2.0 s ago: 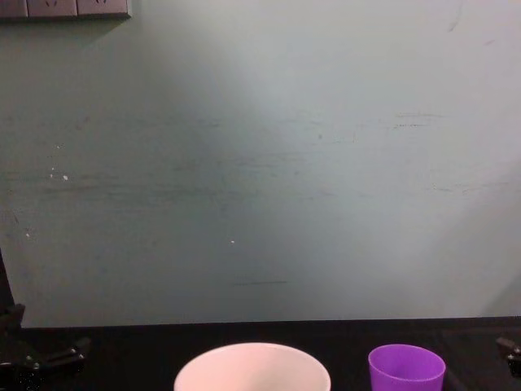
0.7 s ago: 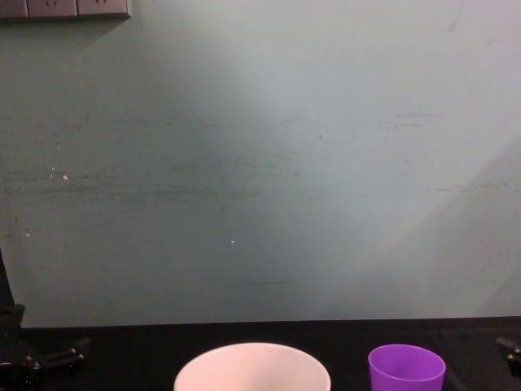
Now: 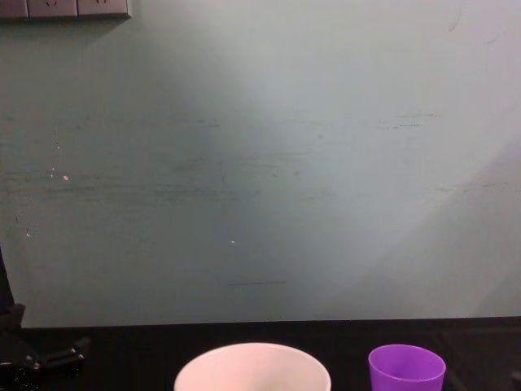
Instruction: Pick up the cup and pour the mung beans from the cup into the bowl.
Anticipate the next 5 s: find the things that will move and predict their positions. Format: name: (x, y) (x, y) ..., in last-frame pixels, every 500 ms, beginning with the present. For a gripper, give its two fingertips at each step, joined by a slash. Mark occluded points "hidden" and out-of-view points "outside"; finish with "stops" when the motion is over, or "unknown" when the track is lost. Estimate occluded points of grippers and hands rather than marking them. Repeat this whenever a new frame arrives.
purple plastic cup: (405, 389) (405, 389) (405, 389) (405, 389) (402, 388) (401, 388) (404, 379) (414, 338) (418, 316) stops
robot's right gripper: (517, 382)/outside outside outside/(485, 371) outside/(444, 370) outside/(426, 365) outside/(410, 362) (365, 375)/(404, 353) (375, 306)/(414, 287) (377, 294)/(417, 276) stops

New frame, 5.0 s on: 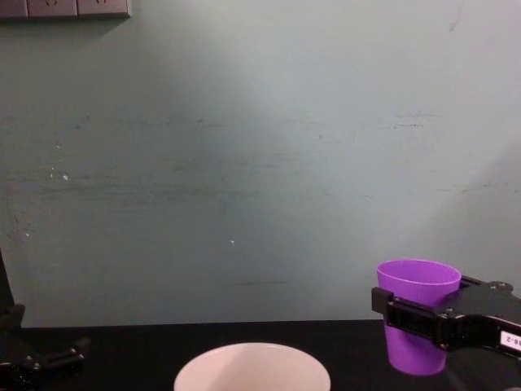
purple plastic cup: (418, 316) (418, 316) (418, 316) (418, 316) (418, 316) (418, 316) (418, 316) (411, 310) (386, 295) (357, 288) (341, 292)
robot's right gripper: (377, 295)/(417, 277) (377, 295)/(417, 277) (377, 295)/(417, 277) (377, 295)/(417, 277) (377, 295)/(417, 277) (377, 295)/(417, 277) (377, 295)/(417, 277) (374, 294)/(414, 272) (341, 304)/(374, 257) (322, 309)/(342, 251) (307, 316)/(316, 255)

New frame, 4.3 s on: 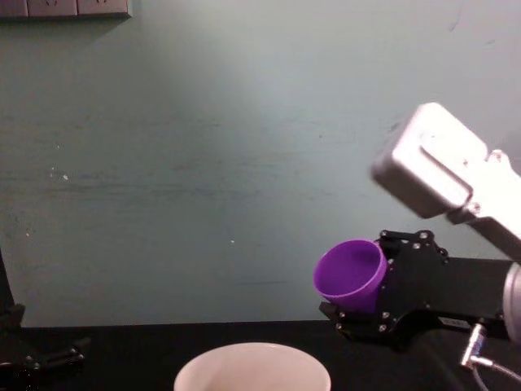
purple plastic cup: (363, 287) (347, 290) (332, 294) (316, 297) (304, 303) (302, 306) (301, 308) (302, 308) (302, 310) (301, 312) (300, 314)
mung beans: hidden hidden hidden hidden hidden (278, 336) (278, 337) (279, 338) (280, 341) (280, 344) (279, 347)
robot's right gripper: (326, 307)/(352, 252) (313, 309)/(327, 249) (307, 324)/(310, 261) (300, 338)/(294, 274) (290, 340)/(277, 278) (287, 344)/(269, 283) (286, 346)/(267, 286) (288, 347)/(269, 286) (289, 346)/(270, 286) (288, 347)/(269, 287) (287, 353)/(266, 293)

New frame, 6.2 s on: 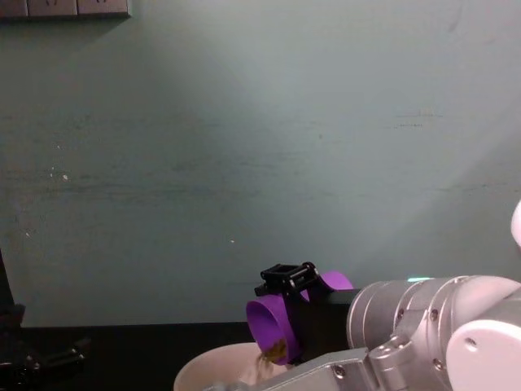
purple plastic cup: (298, 315) (298, 315) (299, 315) (298, 312) (297, 310) (295, 308) (292, 307) (290, 306) (295, 292) (302, 276) (318, 263)
robot's right gripper: (286, 353)/(262, 295) (286, 353)/(262, 295) (286, 354)/(261, 296) (286, 352)/(260, 295) (290, 344)/(259, 291) (290, 344)/(253, 294) (291, 340)/(246, 299) (290, 342)/(243, 304) (289, 343)/(241, 306) (293, 315)/(257, 264) (308, 286)/(298, 225)

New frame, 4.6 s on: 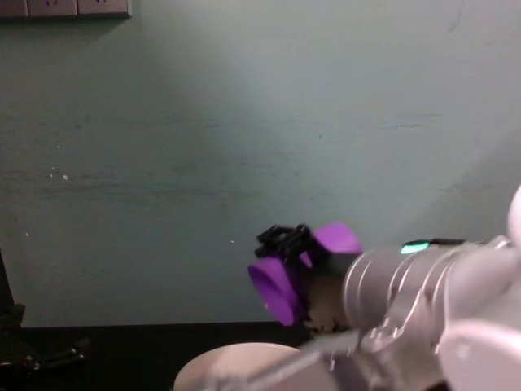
purple plastic cup: (304, 273) (321, 260) (338, 248) (356, 235) (358, 237) (362, 247) (368, 269) (373, 293) (372, 323) (372, 346) (369, 357)
robot's right gripper: (295, 308)/(265, 253) (309, 283)/(304, 221) (312, 254)/(331, 197) (314, 238)/(349, 200) (318, 239)/(354, 204) (317, 239)/(353, 204) (325, 258)/(360, 226) (337, 283)/(370, 262) (338, 314)/(369, 295) (338, 335)/(368, 315) (336, 346)/(366, 326)

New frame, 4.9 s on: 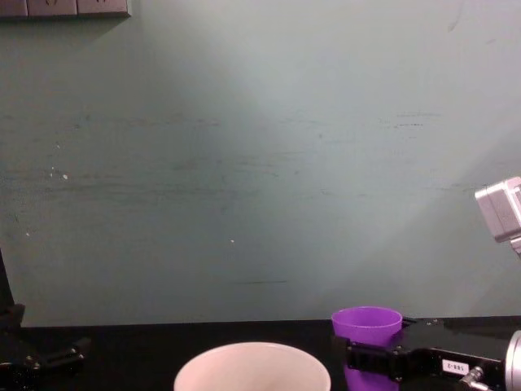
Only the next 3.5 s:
purple plastic cup: (369, 356) (370, 362) (374, 371) stops
robot's right gripper: (336, 344)/(366, 323) (337, 351)/(370, 329) (335, 328)/(377, 301) (374, 261)/(428, 233) (430, 293)/(487, 270) (438, 322)/(495, 298) stops

